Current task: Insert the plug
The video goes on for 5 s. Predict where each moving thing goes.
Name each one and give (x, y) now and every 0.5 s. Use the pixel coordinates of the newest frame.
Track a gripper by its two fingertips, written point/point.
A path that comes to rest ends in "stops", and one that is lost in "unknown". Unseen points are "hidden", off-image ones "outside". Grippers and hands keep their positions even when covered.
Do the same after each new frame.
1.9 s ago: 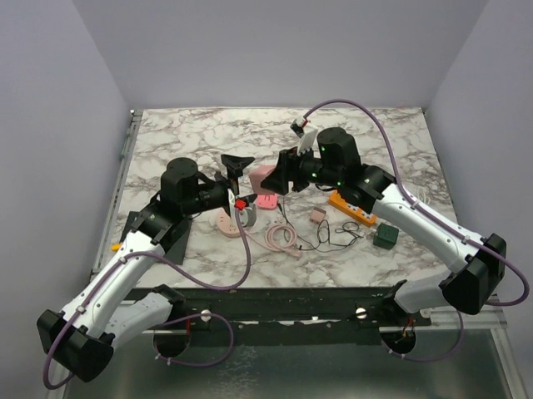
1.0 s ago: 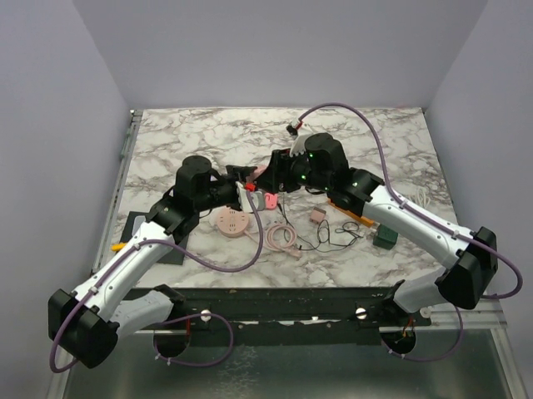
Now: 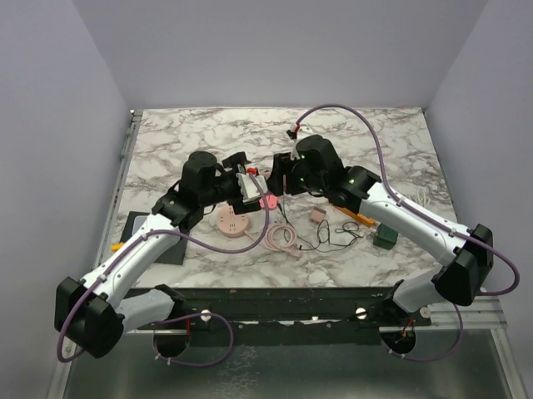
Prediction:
pink cube plug adapter: hidden (291, 197) (282, 214) (284, 234) (297, 236) hidden (281, 253) (291, 254) (295, 246) (283, 238) (271, 236)
round pink power socket: (232, 221) (232, 221) (232, 221) (232, 221) (238, 230) (242, 239) (243, 239) (245, 239) (254, 238) (258, 237) (258, 238)
robot's left gripper: (251, 164)/(260, 195) (230, 188)/(237, 203) (221, 194)/(227, 205) (220, 201)/(224, 212) (228, 213)/(230, 224) (235, 226)/(237, 238) (231, 194)/(243, 217) (226, 195)/(236, 218) (220, 211)/(227, 236) (214, 186)/(230, 205) (191, 174)/(214, 183)
robot's right gripper: (268, 183)/(285, 179) (287, 199)/(304, 196) (278, 215)/(295, 213) (275, 235)/(292, 233) (291, 237)/(309, 234) (296, 233)/(313, 227) (275, 238)/(291, 233) (285, 259)/(301, 254) (298, 249)/(315, 243) (276, 235)/(290, 227) (260, 242)/(273, 232)

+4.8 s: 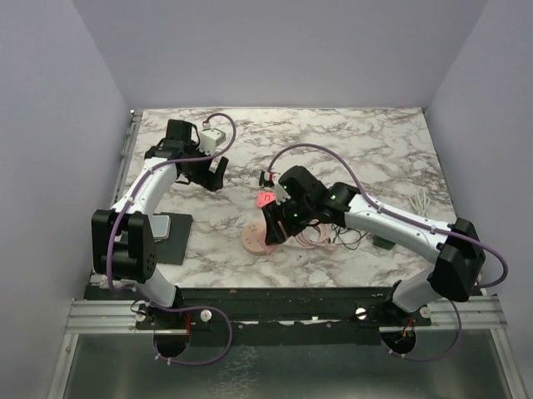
pink cube plug adapter: (273, 236) (269, 236) (265, 236) (263, 236) (263, 236) (262, 238) (262, 240) stops
robot's left gripper: (200, 173)/(221, 186) (184, 173)/(208, 181) stops
robot's right gripper: (268, 241)/(281, 232) (254, 241)/(269, 231) (259, 243)/(275, 233) (260, 243)/(275, 233) (259, 243)/(274, 234) (257, 243)/(273, 233) (259, 243)/(274, 233) (260, 247)/(275, 236) stops

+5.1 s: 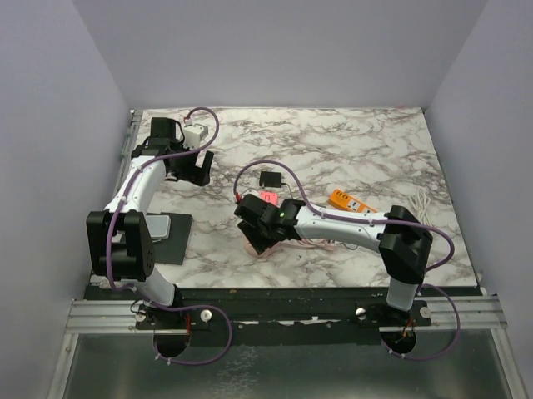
pink cube plug adapter: (262, 244) (245, 236) stops
round pink power socket: (259, 239) (241, 236) stops
dark green cube plug adapter: hidden hidden (386, 236) (386, 236) (381, 231) (377, 226) (372, 220) (346, 188) (322, 169) (313, 160) (309, 152)
robot's left gripper: (184, 171)/(208, 180) (183, 164)/(207, 173) (197, 161)/(220, 172) (234, 151)/(253, 165) (235, 143)/(254, 158) (235, 144)/(253, 159) (240, 143)/(258, 160) (275, 140)/(275, 173) (291, 148)/(290, 182) (290, 139)/(291, 174) (293, 137)/(295, 172)
robot's right gripper: (259, 250)/(274, 238) (237, 253)/(258, 236) (262, 227)/(290, 215) (354, 212)/(384, 222) (378, 223)/(406, 239) (373, 230)/(388, 240) (366, 217)/(382, 226) (351, 195)/(364, 200) (319, 175)/(331, 173) (314, 168)/(330, 163) (308, 163)/(326, 156)

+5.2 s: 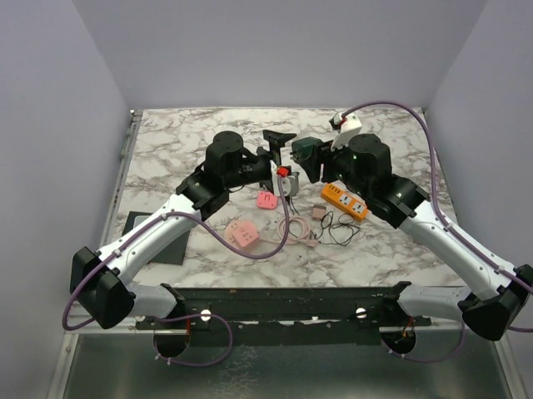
dark green cube plug adapter: (306, 150) (303, 153) (298, 155) (292, 163) (293, 168) (295, 168) (295, 164) (298, 162) (301, 160) (304, 153) (309, 151)
robot's left gripper: (296, 136)/(299, 172) (298, 138)/(301, 165) (296, 139)/(299, 161) (294, 151)/(295, 173) (295, 153)/(295, 175) (299, 153)/(299, 175) (300, 139)/(301, 171) (300, 149)/(299, 169) (302, 147)/(301, 168) (301, 142)/(302, 163) (302, 142)/(303, 164)
robot's right gripper: (303, 161)/(321, 155) (294, 163)/(312, 158) (291, 158)/(316, 149) (298, 165)/(305, 149) (296, 170)/(294, 155) (297, 169)/(293, 158) (295, 161)/(301, 153) (300, 160)/(310, 152) (298, 159)/(310, 151) (298, 161)/(306, 156) (300, 158)/(308, 152)

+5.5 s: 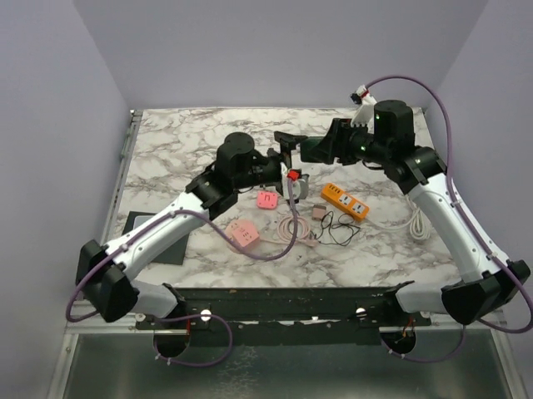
dark green cube plug adapter: (314, 150) (361, 184) (379, 197) (383, 196) (384, 197) (383, 198) (377, 200) (370, 202) (364, 205) stops
orange power strip: (345, 201) (345, 201) (345, 202) (345, 203) (344, 203) (343, 204) (340, 208) (337, 211) stops
small dusty-pink charger: (319, 212) (319, 212) (318, 213) (317, 215) (315, 217) (313, 221) (311, 226) (308, 231) stops
robot's left gripper: (306, 137)/(308, 173) (315, 152)/(310, 181) (330, 179)/(317, 200) (337, 181)/(324, 202) (329, 197)/(324, 209) (324, 198)/(326, 211) (317, 202)/(322, 227) (311, 170)/(321, 197) (247, 132)/(268, 150) (226, 136)/(248, 151) (225, 146)/(247, 159)
robot's right gripper: (312, 152)/(326, 151) (354, 184)/(372, 190) (376, 195)/(394, 204) (375, 194)/(393, 203) (375, 195)/(393, 203) (373, 196)/(391, 204) (374, 196)/(392, 202) (365, 201)/(384, 205) (356, 203)/(375, 205) stops

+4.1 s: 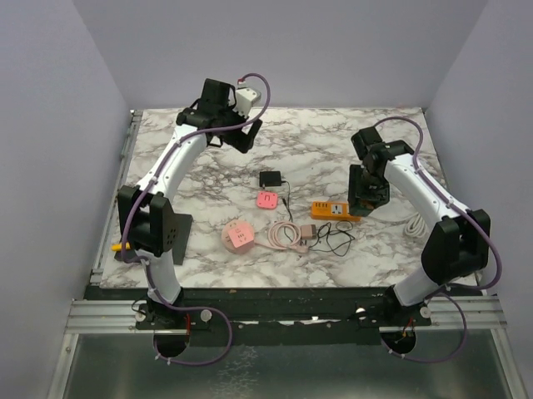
robot's left gripper: (230, 131)/(252, 146) (226, 144)/(248, 158) (225, 146)/(247, 160) (225, 146)/(247, 160) (225, 146)/(247, 160) (225, 145)/(247, 159) (224, 144)/(246, 158) (224, 143)/(245, 157) (223, 144)/(244, 159) (221, 151)/(241, 167) (225, 167)/(243, 185)
robot's right gripper: (355, 205)/(374, 206) (355, 207)/(374, 208) (354, 206)/(373, 207) (352, 206)/(371, 207) (352, 207)/(371, 207) (353, 209)/(371, 209) (352, 211)/(371, 211) (351, 210)/(372, 211) (348, 203)/(378, 205) (300, 209)/(327, 206) (303, 217)/(326, 214)

